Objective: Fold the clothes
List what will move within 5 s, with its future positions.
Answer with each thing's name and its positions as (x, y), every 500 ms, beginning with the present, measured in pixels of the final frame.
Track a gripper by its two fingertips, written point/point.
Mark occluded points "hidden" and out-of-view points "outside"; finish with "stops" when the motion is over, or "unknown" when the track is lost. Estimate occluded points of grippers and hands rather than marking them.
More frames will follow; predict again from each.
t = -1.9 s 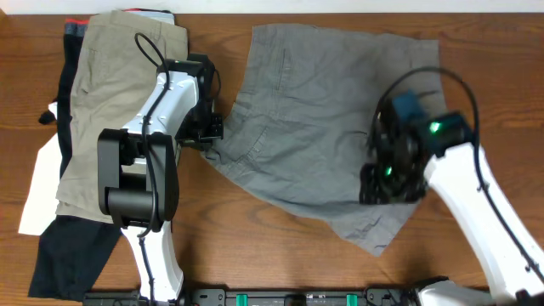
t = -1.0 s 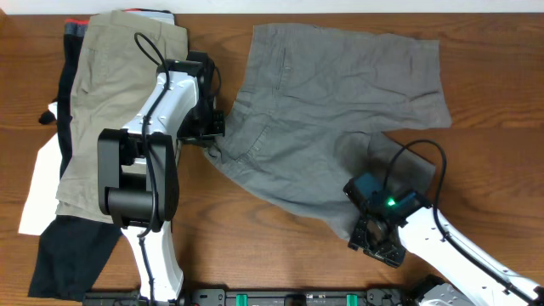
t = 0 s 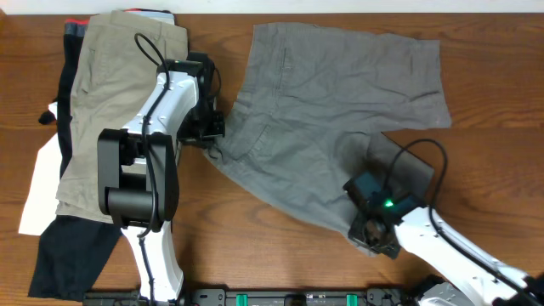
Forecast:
grey shorts: (333, 124) (334, 115) (333, 114) (330, 116) (337, 114) (331, 103) (323, 92) stops
robot's left gripper: (209, 148)/(210, 148) (205, 150)/(205, 150) (206, 146)/(207, 146) (196, 141)/(197, 141) (199, 119)/(200, 119) (208, 71)/(209, 71) (208, 44)/(209, 44) (212, 46)/(213, 46) (186, 55)/(224, 52) (191, 72)/(230, 70) (212, 82)/(248, 83)
robot's right gripper: (370, 242)/(370, 242) (408, 200)/(408, 200) (438, 162)/(438, 162) (451, 155)/(451, 155) (462, 110)/(462, 110) (448, 62)/(448, 62) (422, 42)/(422, 42) (407, 48)/(407, 48) (384, 44)/(419, 44) (393, 43)/(425, 43) (390, 55)/(390, 55)

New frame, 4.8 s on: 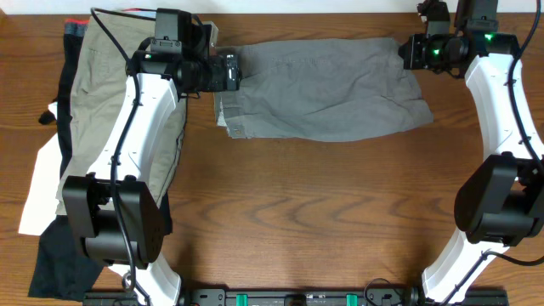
grey shorts: (320, 90) (320, 90) (320, 90) (320, 90) (320, 90) (317, 91) (304, 98) (292, 103) (287, 104) (287, 104) (292, 103)
robot's left gripper: (205, 76)/(242, 75) (204, 84)/(239, 85) (193, 94)/(226, 92) (197, 101)/(226, 97) (204, 109)/(231, 104) (223, 101)/(241, 98) (229, 113)/(230, 113) (203, 109)/(204, 109) stops
robot's right gripper: (398, 51)/(398, 51) (376, 78)/(376, 78) (373, 86)/(373, 86) (372, 89)/(372, 89) (372, 90)/(372, 90) (372, 90)/(372, 90) (371, 96)/(371, 96) (346, 102)/(346, 102) (354, 89)/(354, 89) (359, 88)/(359, 88) (358, 101)/(358, 101)

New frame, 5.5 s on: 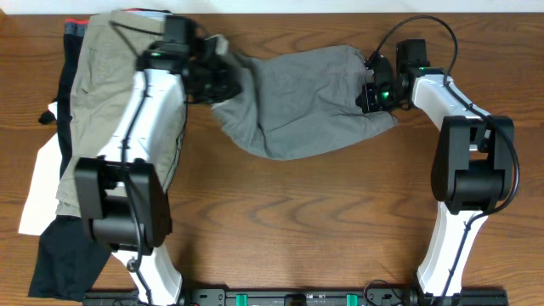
grey shorts: (302, 102) (324, 99) (331, 99) (333, 100) (335, 100) (335, 100) (335, 100) (335, 102) (341, 113) (346, 127) (343, 143)
robot's left gripper: (244, 87)/(245, 87) (309, 78)/(310, 78) (349, 89)/(350, 89) (339, 86)/(376, 92) (245, 50)/(286, 45) (155, 64)/(198, 52) (155, 63)/(200, 58) (158, 64)/(202, 61) (158, 64)/(202, 62) (158, 63)/(202, 61) (157, 59)/(201, 57)
robot's right gripper: (358, 103)/(358, 103) (358, 103)/(358, 103) (358, 103)/(358, 103) (358, 103)/(358, 103) (363, 105)/(363, 105) (404, 55)/(411, 55) (334, 84)/(357, 76) (342, 100)/(343, 99) (366, 114)/(366, 114) (355, 128)/(355, 128) (351, 167)/(351, 167)

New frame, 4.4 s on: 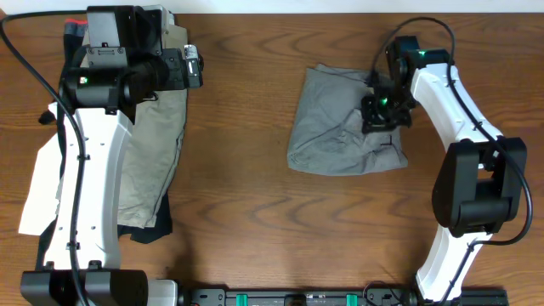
grey shorts: (347, 122) (344, 138) (341, 154) (339, 163) (342, 157) (344, 150) (363, 118) (367, 110) (367, 110) (366, 112) (374, 121)
robot's right gripper: (364, 130)/(364, 130) (348, 156)/(348, 156) (363, 152)/(367, 144) (387, 132)/(395, 133) (354, 141)/(354, 141) (358, 159)/(358, 159) (385, 106)/(385, 106) (376, 86)/(382, 86) (370, 119)/(389, 117) (380, 121)/(382, 121) (408, 130)/(408, 130)

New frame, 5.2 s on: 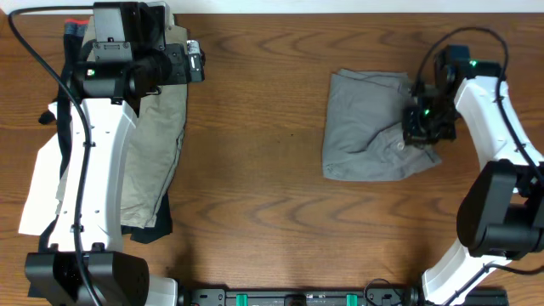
grey shorts: (379, 128) (383, 129) (383, 129) (383, 129) (382, 120) (406, 104) (470, 83) (492, 77) stops
robot's right gripper: (408, 144)/(408, 144) (411, 150)/(425, 156) (415, 124)/(448, 134) (421, 124)/(442, 131) (413, 134)/(414, 134) (439, 90)/(439, 91) (497, 109)/(497, 110) (506, 105)/(506, 107) (477, 93)/(500, 123) (536, 60)/(536, 60) (501, 77)/(501, 77)

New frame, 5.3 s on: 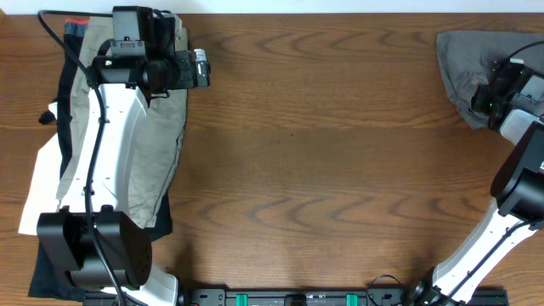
robot's right gripper: (486, 90)/(486, 90) (478, 87)/(478, 87) (475, 85)/(476, 85) (512, 29)/outside (450, 33)/(507, 23) (411, 64)/(455, 50) (434, 92)/(493, 80) (404, 160)/(454, 152) (392, 175)/(438, 167) stops

